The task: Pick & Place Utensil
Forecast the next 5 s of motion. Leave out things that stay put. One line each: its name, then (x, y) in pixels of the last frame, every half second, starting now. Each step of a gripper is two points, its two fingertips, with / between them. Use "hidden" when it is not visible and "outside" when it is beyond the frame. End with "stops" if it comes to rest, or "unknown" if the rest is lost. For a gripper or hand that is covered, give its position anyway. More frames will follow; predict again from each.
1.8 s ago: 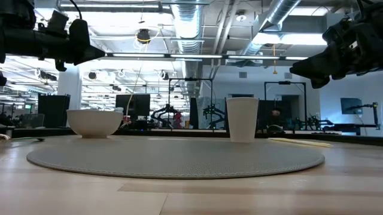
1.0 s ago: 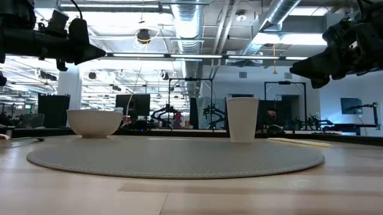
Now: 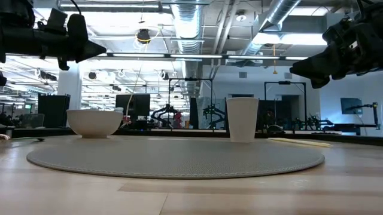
white ribbed bowl: (95, 123) (95, 123) (95, 123) (95, 123) (104, 114) (129, 94) (154, 73) (170, 67) (173, 83) (176, 99) (172, 111)
robot's left gripper: (105, 50)/(106, 50) (112, 24)/(112, 22) (115, 64)/(117, 62) (107, 96)/(110, 97) (101, 114)/(105, 118) (106, 119)/(107, 119) (146, 59)/(146, 59) (165, 61)/(164, 61) (134, 79)/(133, 79) (147, 83)/(143, 81) (163, 69)/(151, 61)
robot's right gripper: (292, 67)/(290, 70) (292, 66)/(290, 70) (292, 66)/(289, 69) (292, 66)/(289, 69) (292, 66)/(289, 69) (292, 66)/(289, 69) (292, 66)/(289, 69) (291, 48)/(288, 52) (291, 51)/(288, 55) (291, 45)/(288, 49) (291, 44)/(288, 48)

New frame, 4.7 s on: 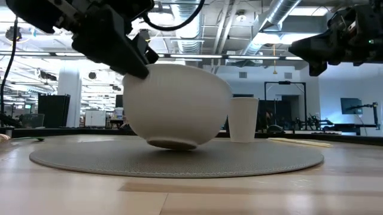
white ribbed bowl: (177, 106) (169, 114) stops
green-handled utensil: (18, 139) (18, 139) (18, 139) (18, 139) (18, 139) (18, 139) (18, 138) (34, 130) (84, 81) (135, 43) (159, 52)
robot's left gripper: (154, 78)/(147, 74) (162, 54)/(148, 43) outside (84, 90)/(87, 85) (43, 133)/(52, 131) (32, 131)/(44, 131) (31, 140)/(39, 141) (58, 131)/(62, 131) (120, 66)/(121, 64) (154, 16)/(154, 12) (178, 33)/(177, 30)
robot's right gripper: (291, 44)/(288, 48) (292, 41)/(289, 46) outside/(288, 3) outside outside/(256, 4) outside/(256, 1) outside/(256, 1) (255, 2)/(253, 7) stops

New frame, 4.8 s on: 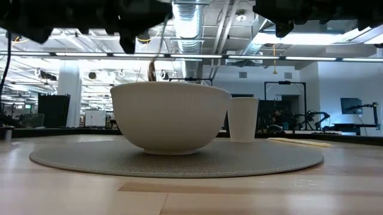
green-handled utensil: (157, 49) (161, 56) (167, 63) (178, 68) (175, 69) (169, 70) (173, 75) (177, 78) hidden hidden hidden
robot's left gripper: (172, 14)/(172, 10) (178, 24)/(177, 21) (178, 29)/(177, 25) (193, 35)/(192, 32) (184, 34)/(182, 31) (183, 37)/(182, 33) (184, 42)/(181, 35) (169, 9)/outside outside (142, 11)/(137, 3) (147, 18)/(144, 12)
robot's right gripper: (255, 3)/(252, 8) (234, 20)/(231, 27) (218, 51)/(214, 57) (215, 81)/(211, 87) (209, 86)/(205, 92) (212, 91)/(208, 97) (212, 91)/(208, 97) (212, 91)/(208, 97) (210, 90)/(207, 96) (205, 84)/(201, 90) (212, 46)/(208, 51)

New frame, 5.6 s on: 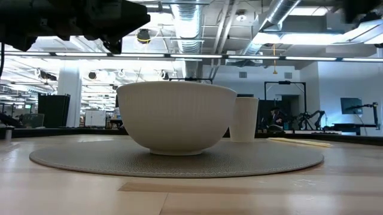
white ribbed bowl: (177, 116) (177, 116) (177, 116) (177, 116) (177, 116) (177, 116) (177, 116) (180, 115) (195, 109) (192, 113) (192, 116)
red-handled utensil: hidden hidden hidden hidden hidden hidden hidden (156, 58) (161, 70) (162, 74) (159, 80)
robot's left gripper: (150, 17)/(147, 11) (150, 16)/(147, 10) (150, 16)/(147, 10) (150, 16)/(147, 11) (150, 16)/(147, 11) (150, 16)/(147, 11) (152, 23)/(150, 18) (152, 27)/(151, 22) stops
robot's right gripper: (368, 14)/(353, 23) outside outside outside outside outside (166, 41)/(166, 41) (168, 82)/(168, 82) (177, 95)/(178, 95) (173, 94)/(173, 94) (170, 97)/(170, 97)

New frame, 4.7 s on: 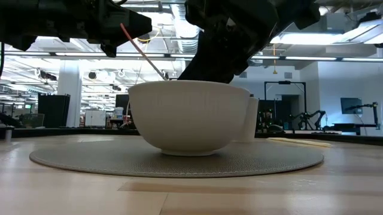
white ribbed bowl: (189, 116) (195, 116) (196, 115) (192, 112) (193, 113) (199, 116) stops
red-handled utensil: (162, 75) (157, 83) (152, 91) (146, 98) (144, 100) (146, 96) stops
robot's left gripper: (152, 27)/(151, 22) (152, 27)/(151, 22) (152, 27)/(151, 22) (152, 27)/(151, 22) (152, 27)/(151, 22) (152, 27)/(151, 22) (152, 27)/(151, 22) (152, 27)/(151, 22) (152, 26)/(151, 21) (155, 30)/(155, 26) (157, 34)/(158, 30)
robot's right gripper: (172, 93)/(172, 94) (169, 107)/(169, 107) (164, 103)/(165, 103) (164, 103)/(165, 104) (171, 107)/(172, 109) (178, 112)/(178, 113) (175, 107)/(175, 108) (177, 72)/(176, 74) (249, 11)/(249, 12) (267, 64)/(268, 64) (233, 97)/(234, 98)

